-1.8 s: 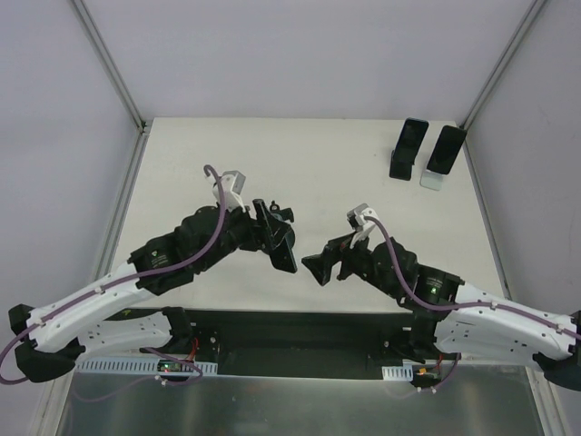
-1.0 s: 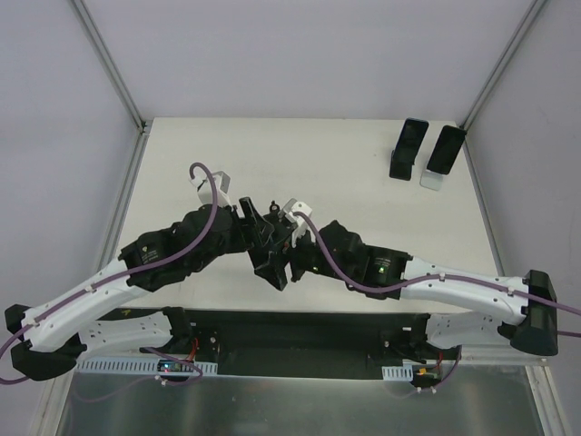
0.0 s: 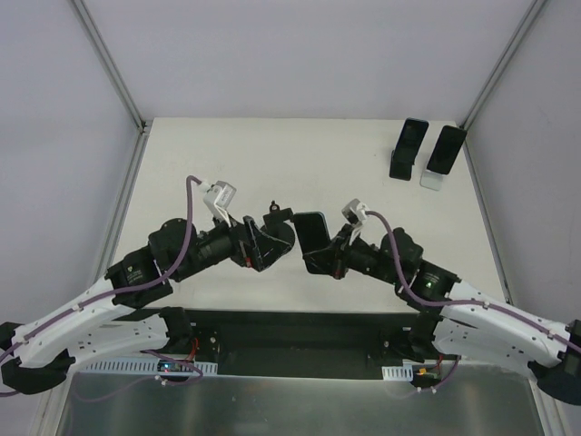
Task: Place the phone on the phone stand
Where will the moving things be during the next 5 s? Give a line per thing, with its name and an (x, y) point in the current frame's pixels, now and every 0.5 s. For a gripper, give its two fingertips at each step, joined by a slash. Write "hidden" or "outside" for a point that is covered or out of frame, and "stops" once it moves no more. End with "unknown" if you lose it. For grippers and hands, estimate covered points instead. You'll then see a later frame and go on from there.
black smartphone: (314, 242) (319, 266) (319, 271) (299, 264) (257, 263) (241, 267) (245, 265) (250, 264) (253, 264) (255, 262) (260, 258)
robot's left gripper: (267, 232)/(290, 244) (308, 242)/(316, 266) (322, 258)/(323, 265) (316, 252)/(316, 253) (235, 247)/(236, 247) (242, 253)/(243, 254) (248, 252)/(249, 253) (254, 250)/(255, 251) (256, 251)/(257, 252) (257, 250)/(258, 250) (261, 245)/(262, 246)
robot's right gripper: (303, 255)/(304, 254) (312, 285)/(312, 284) (310, 288)/(309, 287) (305, 289)/(309, 266) (308, 242)/(334, 229) (283, 225)/(295, 219) (284, 215)/(293, 211) (288, 213)/(294, 210) (290, 209)/(294, 207) stops

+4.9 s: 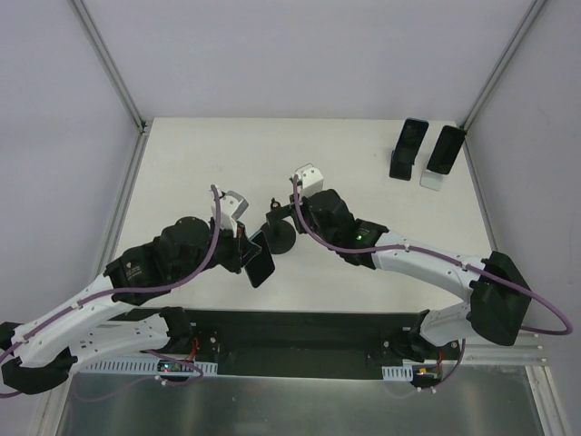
black smartphone: (258, 260) (267, 253) (277, 244) (301, 231) (312, 228) (303, 223) (291, 223) (294, 222) (288, 213) (283, 210) (281, 211)
robot's left gripper: (259, 246)/(261, 247) (260, 234)/(261, 235) (283, 240)/(284, 241) (312, 221)/(312, 222) (318, 220)/(318, 221) (310, 216)/(310, 217) (293, 212)/(293, 213) (291, 209)/(292, 209) (281, 198)/(282, 199) (254, 197)/(286, 205) (219, 210)/(249, 219)
robot's right gripper: (290, 209)/(293, 207) (291, 211)/(295, 209) (291, 209)/(291, 209) (297, 209)/(297, 209) (293, 213)/(293, 213) (294, 213)/(294, 213) (297, 211)/(297, 211) (307, 214)/(308, 214) (307, 214)/(326, 207) (298, 222)/(321, 202) (277, 224)/(294, 198)

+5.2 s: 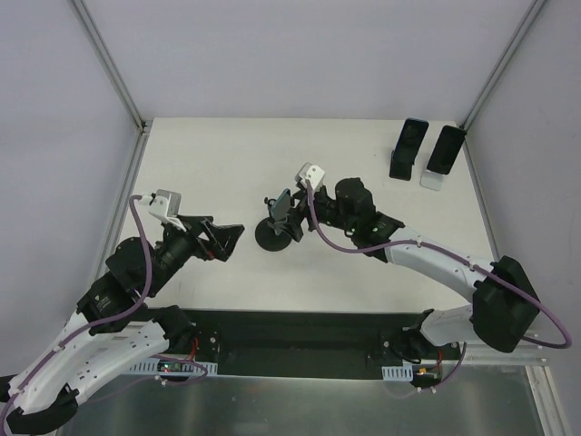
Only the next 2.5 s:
black round-base phone stand: (273, 227) (274, 227) (286, 216) (334, 170) (351, 150) (353, 147)
robot's left gripper: (213, 216)/(242, 224) (217, 223)/(246, 233) (219, 208)/(251, 220) (236, 182)/(270, 198) (234, 175)/(266, 187) (233, 178)/(264, 189)
robot's right gripper: (275, 223)/(292, 197) (259, 216)/(280, 192) (268, 197)/(288, 182) (330, 135)/(354, 137) (356, 111)/(377, 117) (350, 107)/(378, 113)

